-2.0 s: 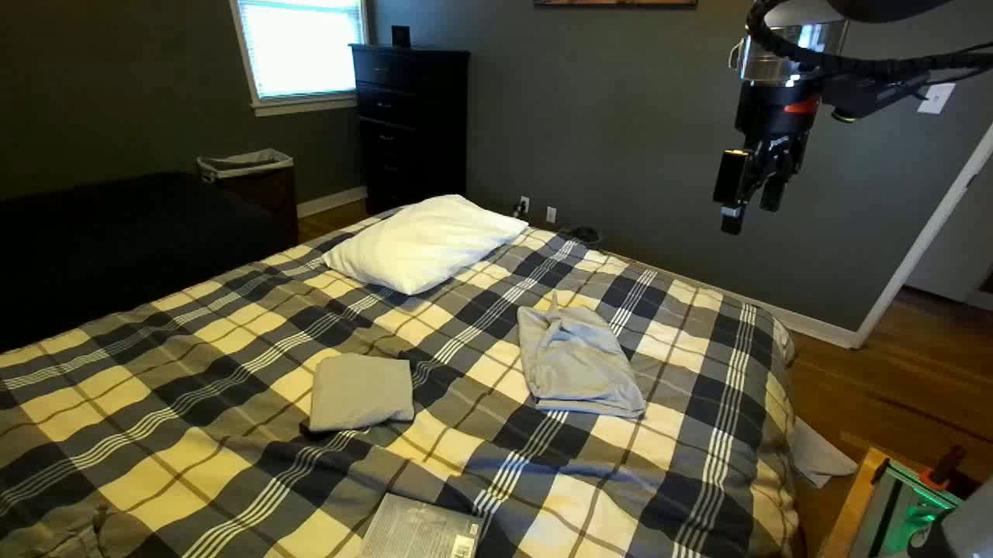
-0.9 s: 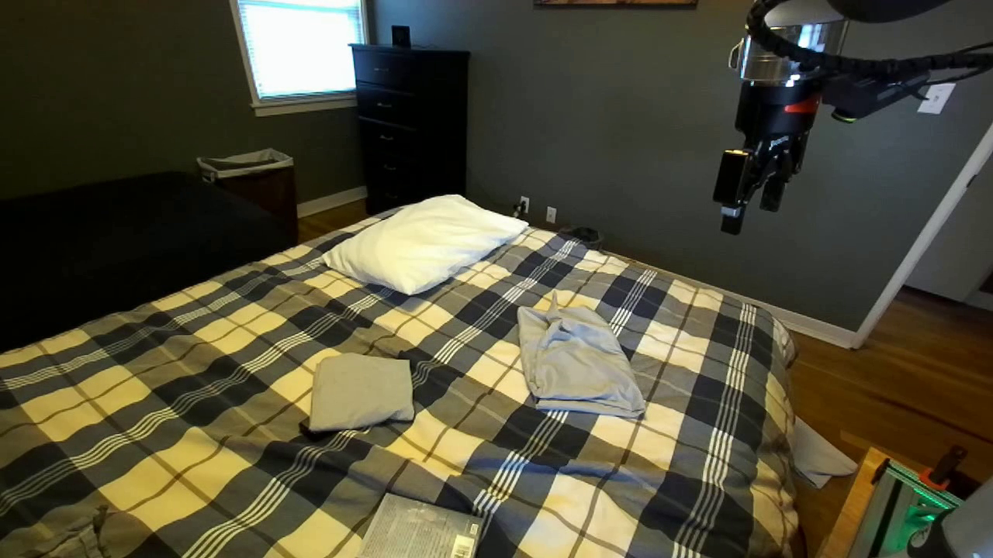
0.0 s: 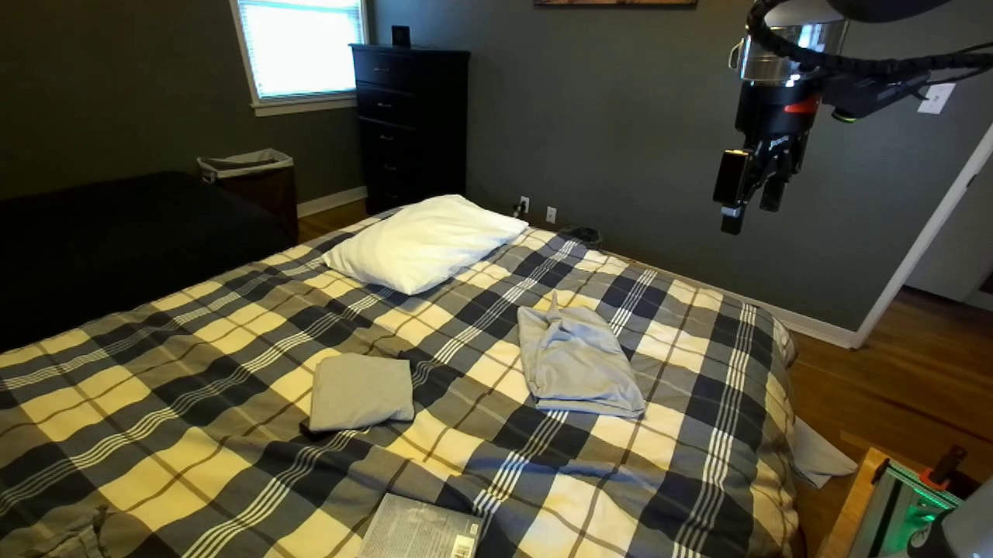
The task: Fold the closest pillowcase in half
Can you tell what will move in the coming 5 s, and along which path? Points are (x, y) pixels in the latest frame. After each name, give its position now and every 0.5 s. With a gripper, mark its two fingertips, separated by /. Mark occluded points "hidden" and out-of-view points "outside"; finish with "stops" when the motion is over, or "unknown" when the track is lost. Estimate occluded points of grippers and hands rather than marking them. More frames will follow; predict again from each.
gripper: (768, 209)/(733, 231) (768, 209)/(733, 231) (768, 209)/(733, 231) (768, 209)/(733, 231) (762, 222)/(729, 246) (735, 274)/(713, 310) (721, 279)/(704, 313) (682, 288)/(672, 323) (656, 320)/(648, 353) (638, 326)/(627, 359) (634, 348)/(624, 383)

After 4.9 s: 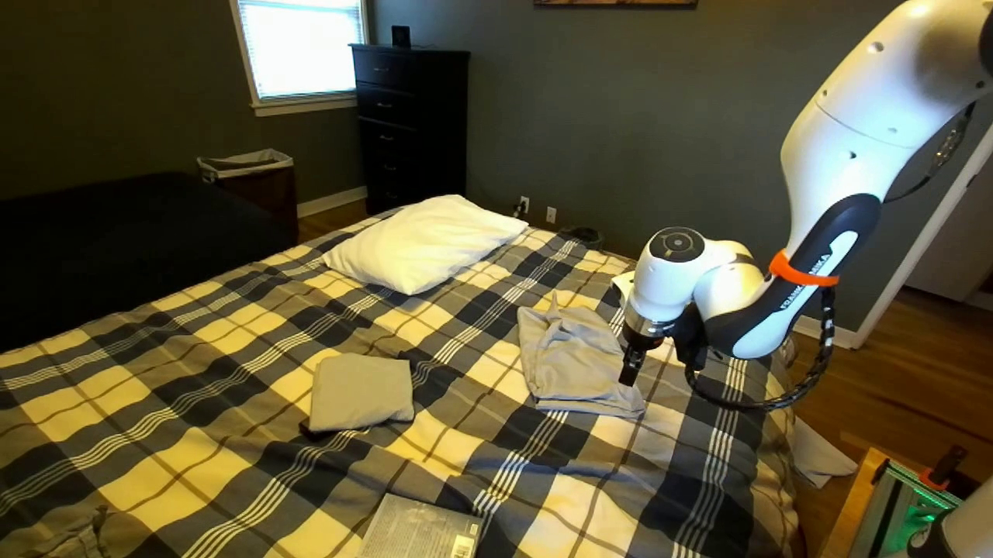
light grey pillowcase: (577, 363) (577, 363) (577, 363) (577, 363) (575, 368) (571, 384) (578, 401) (589, 394) (584, 387) (580, 382) (577, 379)
gripper: (634, 347)/(624, 381) (613, 365)/(603, 401) (600, 379)/(591, 416) (583, 385)/(580, 411) (578, 393)/(577, 397) (573, 416)/(573, 417) (604, 452)/(605, 453) (635, 405)/(635, 406) (612, 384)/(613, 385) (596, 347)/(596, 348) (582, 345)/(582, 346)

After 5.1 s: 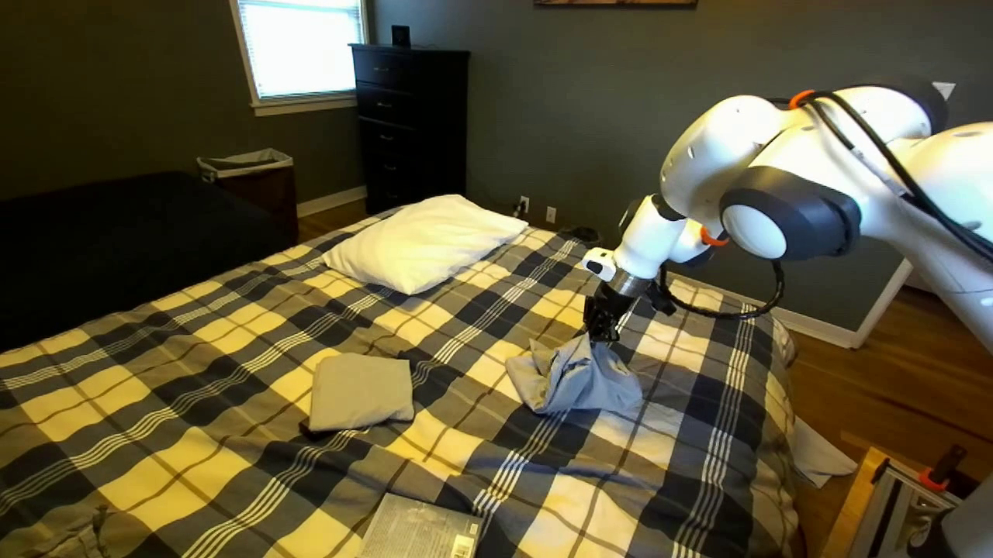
gripper: (585, 346)/(585, 347) (571, 332)/(571, 333) (566, 335)/(568, 346) (560, 310)/(560, 337) (561, 309)/(560, 338) (570, 329)/(564, 362) (585, 336)/(578, 369) (576, 348)/(571, 382) (590, 341)/(584, 376) (602, 347)/(598, 368) (592, 338)/(591, 339)

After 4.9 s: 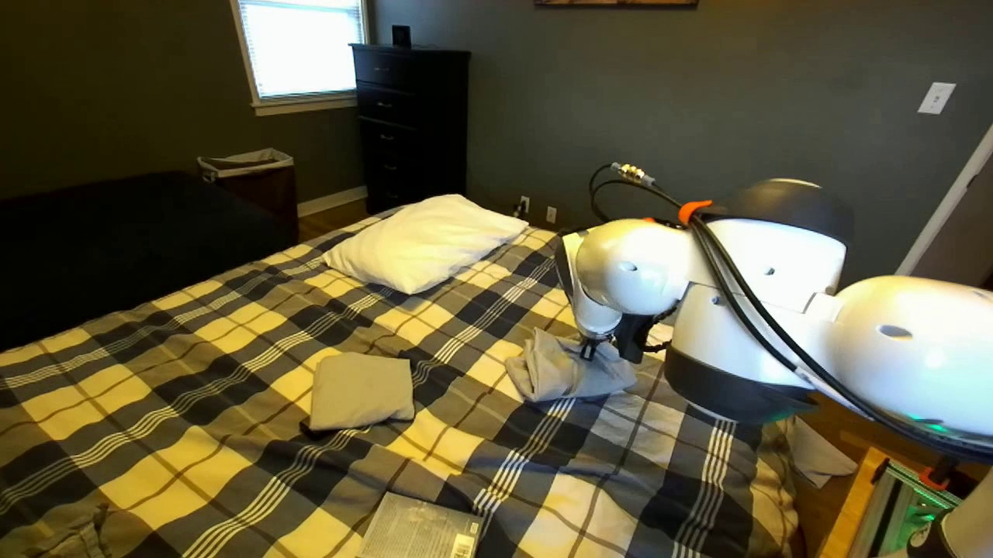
gripper: (593, 342)/(592, 347) (606, 329)/(601, 337) (624, 343)/(609, 361) (632, 345)/(611, 365) (595, 307)/(578, 329) (551, 326)/(544, 352) (561, 358)/(558, 385) (562, 376)/(562, 403) (555, 337)/(558, 363) (584, 332)/(590, 358) (607, 347)/(609, 375)

